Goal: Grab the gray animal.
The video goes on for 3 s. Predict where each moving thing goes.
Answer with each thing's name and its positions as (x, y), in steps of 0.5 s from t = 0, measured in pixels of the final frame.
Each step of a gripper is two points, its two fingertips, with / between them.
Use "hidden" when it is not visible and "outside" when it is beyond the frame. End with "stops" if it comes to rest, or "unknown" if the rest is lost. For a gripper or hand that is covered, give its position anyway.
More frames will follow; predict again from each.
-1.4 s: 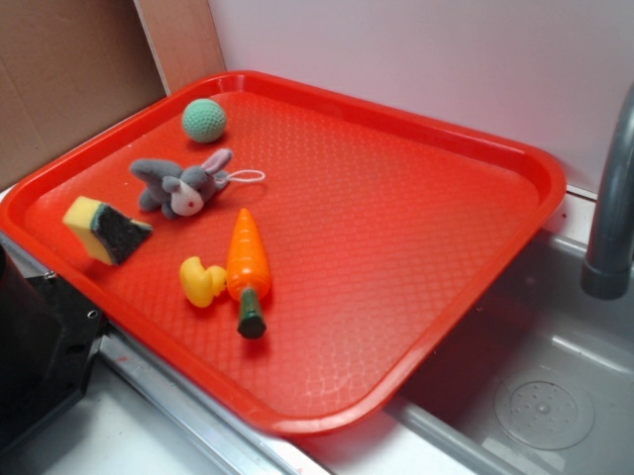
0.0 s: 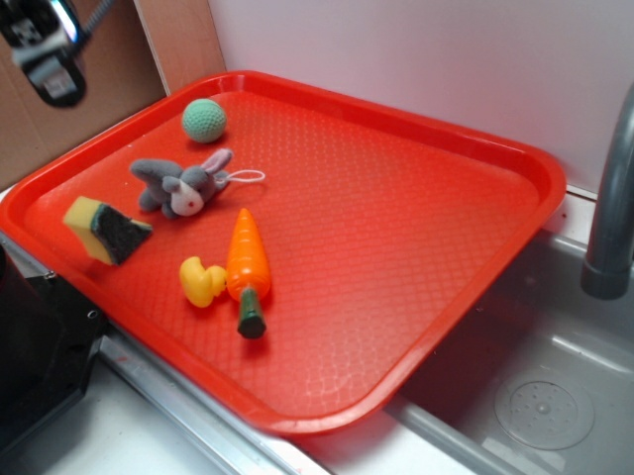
gray plush bunny: (181, 185) (181, 185) (181, 183) (181, 181) (191, 167) (186, 114) (178, 59)
robot's right gripper: (81, 44)/(87, 88) (130, 122)/(137, 171) (152, 155)/(164, 204) (170, 174)/(182, 221) (187, 176)/(195, 205) (176, 132)/(196, 154) (172, 60)/(205, 69)

